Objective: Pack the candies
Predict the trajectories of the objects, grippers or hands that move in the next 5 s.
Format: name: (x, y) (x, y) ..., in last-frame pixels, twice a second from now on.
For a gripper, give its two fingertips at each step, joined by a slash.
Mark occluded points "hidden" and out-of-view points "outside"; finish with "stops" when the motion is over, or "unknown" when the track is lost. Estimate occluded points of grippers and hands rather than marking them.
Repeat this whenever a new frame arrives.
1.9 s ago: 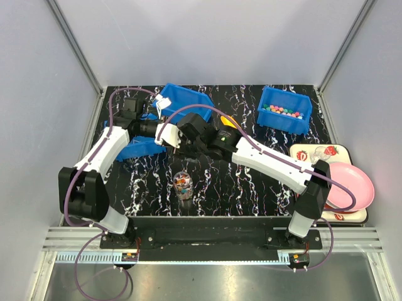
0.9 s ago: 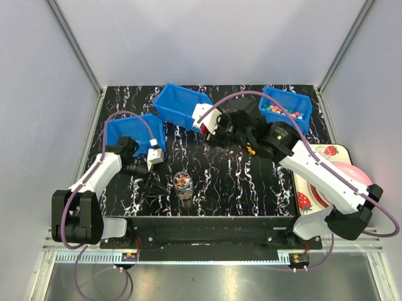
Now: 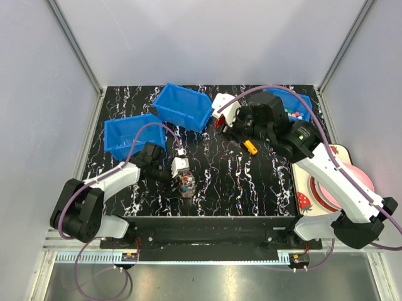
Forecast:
clear jar of candies: (186, 184) (195, 176) (210, 176) (217, 176) stops
red jar lid: (222, 123) (222, 118) (230, 121) (232, 135) (224, 156) (217, 166) (216, 168) (217, 168) (217, 169) (217, 169) (218, 165)
robot's left gripper: (180, 181)/(183, 196) (187, 174)/(190, 186) (203, 173)/(207, 186) (213, 174)/(218, 190) (214, 172)/(219, 190) stops
robot's right gripper: (223, 133)/(231, 117) (222, 129)/(231, 112) (226, 129)/(236, 112) (233, 145)/(240, 128) (223, 166)/(226, 151) (218, 173)/(221, 160) (216, 174)/(219, 161) (217, 174)/(221, 161) (218, 175)/(221, 162) (217, 176)/(220, 162) (215, 176)/(219, 157)

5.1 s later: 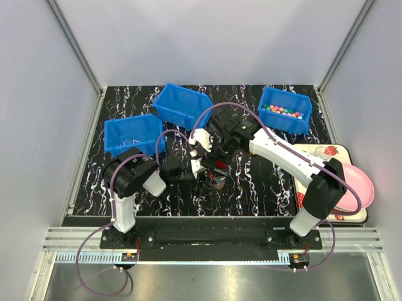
red jar lid: (219, 165) (219, 167) (219, 168) (219, 170) (220, 171) stops
robot's left gripper: (214, 170)/(219, 188) (214, 170)/(219, 188) (214, 170)/(219, 188) (214, 171)/(219, 188) (215, 171)/(219, 189) (219, 175)/(222, 190) stops
robot's right gripper: (215, 175)/(219, 157) (214, 157)/(215, 151) (211, 163)/(212, 160) (215, 164)/(216, 162) (217, 164)/(218, 162) (218, 165)/(218, 163) (220, 166)/(221, 164) (226, 168)/(227, 167) (231, 168)/(231, 167) (216, 162)/(217, 161) (219, 164)/(219, 163)

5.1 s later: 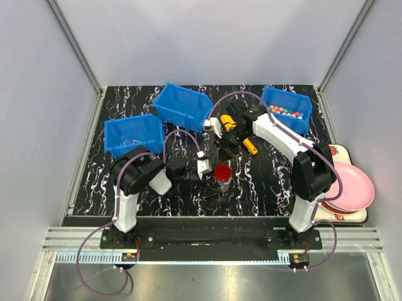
robot's right gripper: (219, 164)/(220, 162) (217, 160)/(217, 158) (217, 164)/(218, 163) (222, 164)/(223, 163) (230, 169)/(230, 168) (232, 167)/(233, 165) (219, 158)/(220, 157) (219, 163)/(219, 162) (224, 164)/(225, 162) (232, 170)/(233, 168) (221, 161)/(222, 159)

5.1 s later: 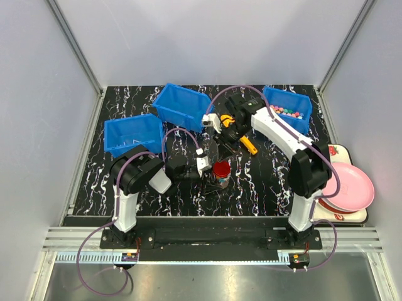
robot's right gripper: (219, 161)/(220, 160) (216, 162)/(216, 160) (217, 163)/(218, 162) (226, 165)/(227, 164) (231, 169)/(231, 167) (215, 160)/(216, 158) (215, 164)/(215, 162) (219, 162)/(219, 161) (221, 162)/(221, 161) (229, 165)/(230, 165) (234, 169)/(234, 169)

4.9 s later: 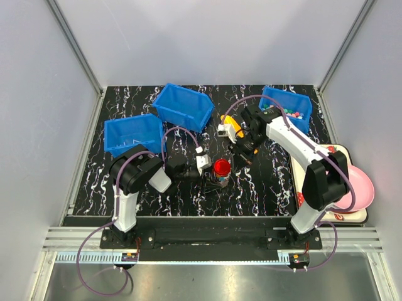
robot's right gripper: (235, 172)/(235, 172) (219, 158)/(220, 157) (215, 163)/(215, 162) (223, 161)/(224, 160) (227, 162)/(227, 162) (235, 171)/(235, 171) (230, 159)/(231, 157) (217, 161)/(217, 159) (218, 162)/(218, 160) (222, 161)/(223, 160) (218, 154)/(219, 151)

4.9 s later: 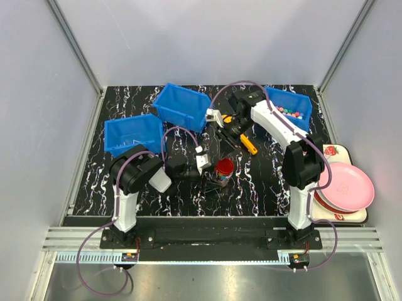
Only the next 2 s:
robot's left gripper: (220, 170)/(223, 184) (216, 166)/(221, 184) (205, 163)/(209, 183) (176, 127)/(187, 145) (116, 79)/(144, 91)
robot's right gripper: (221, 159)/(222, 156) (214, 147)/(215, 143) (226, 143)/(234, 126) (257, 119)/(279, 101) (275, 104)/(306, 92)

